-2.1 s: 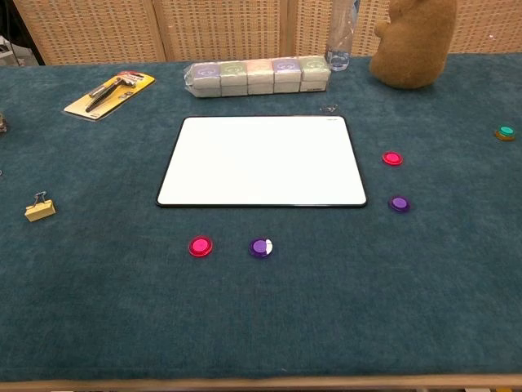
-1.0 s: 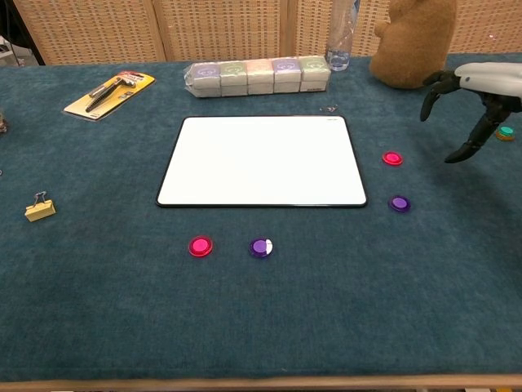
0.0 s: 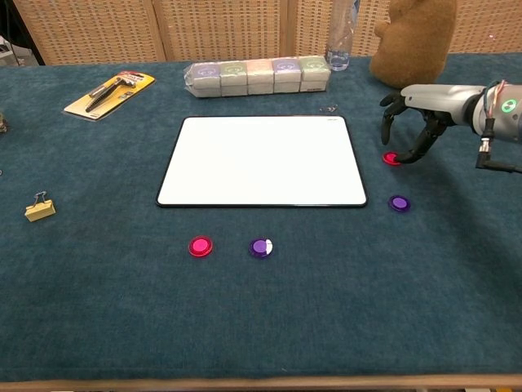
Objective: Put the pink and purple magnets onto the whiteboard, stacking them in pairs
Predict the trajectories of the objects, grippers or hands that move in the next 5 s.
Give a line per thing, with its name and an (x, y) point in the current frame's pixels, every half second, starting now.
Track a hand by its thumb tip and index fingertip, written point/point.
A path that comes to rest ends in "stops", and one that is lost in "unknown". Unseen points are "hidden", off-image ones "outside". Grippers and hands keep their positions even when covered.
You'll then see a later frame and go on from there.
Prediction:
pink round magnet: (392, 158) (392, 158) (390, 158) (362, 151) (318, 150) (308, 160) stops
right robot hand: (395, 159)/(385, 144) (393, 165)/(385, 151) (389, 168)/(382, 153) (360, 161)/(354, 148) (318, 158)/(307, 138) (345, 172)/(323, 142) (399, 194)/(375, 164) (408, 214)/(387, 187) (407, 217)/(389, 193) (405, 219)/(394, 196) (398, 210)/(393, 188)

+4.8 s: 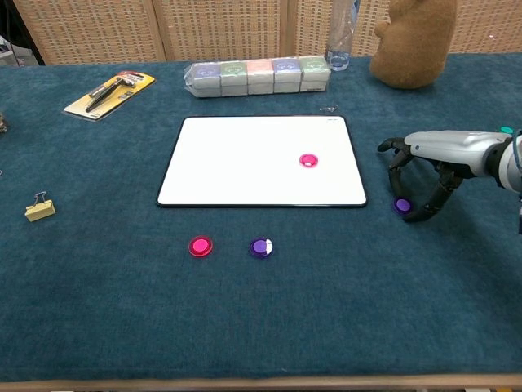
purple round magnet: (403, 206) (387, 181) (310, 142) (308, 148) (308, 155) stops
right robot hand: (404, 220)/(399, 198) (388, 195)/(383, 173) (312, 154)/(309, 135) (310, 160)/(308, 141) (310, 162)/(306, 146) (337, 143)/(329, 135) (440, 125)/(423, 112) outside outside outside outside
left robot hand: outside outside outside outside outside outside outside (7, 177)/(40, 100) (50, 233)/(118, 168) (131, 248)/(174, 210) (175, 253)/(207, 225)

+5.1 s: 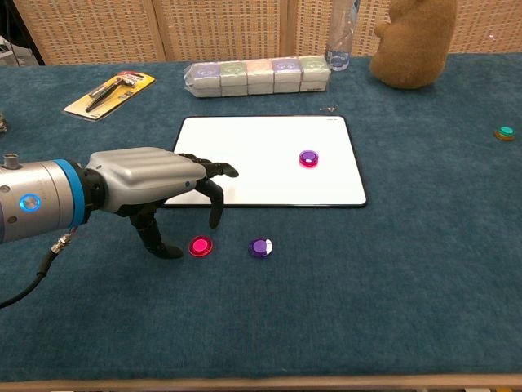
pink round magnet: (200, 246) (200, 246) (193, 246) (188, 232) (184, 180) (208, 138) (237, 145) (239, 161) (239, 161) hidden hidden
left robot hand: (182, 254)/(213, 227) (192, 265)/(222, 238) (195, 262)/(208, 243) (188, 247)/(202, 230) (186, 194)/(198, 178) (211, 150)/(221, 137) (240, 153)/(250, 140) (239, 149)/(262, 131) (240, 183)/(275, 160) (228, 250)/(270, 216) (239, 247)/(273, 226)

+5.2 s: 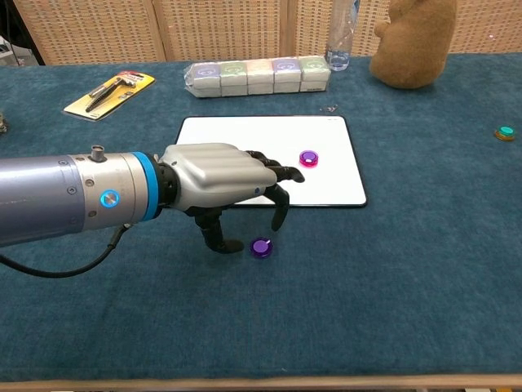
purple round magnet: (260, 247) (260, 247) (260, 247) (260, 247) (262, 247) (263, 247) (263, 247) (261, 237) (258, 220) (245, 168) (236, 151)
left robot hand: (243, 246)/(275, 229) (247, 254)/(279, 237) (248, 257)/(282, 239) (249, 258)/(283, 240) (253, 258)/(282, 242) (255, 257)/(282, 243) (252, 256)/(277, 241) (249, 245)/(271, 229) (246, 228)/(267, 212) (236, 176)/(251, 161) (228, 157)/(241, 143)

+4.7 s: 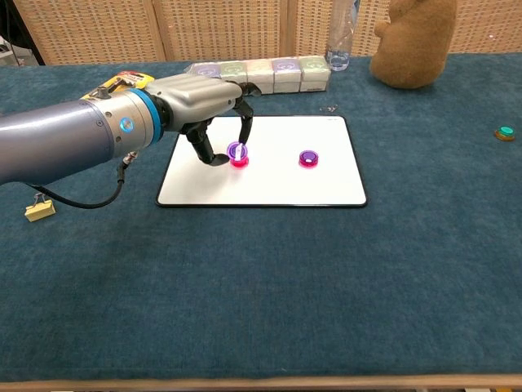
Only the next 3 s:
left robot hand: (228, 158)/(242, 144) (228, 157)/(240, 143) (231, 160)/(242, 147) (231, 163)/(245, 146) (229, 156)/(259, 114) (155, 122)/(190, 36) outside

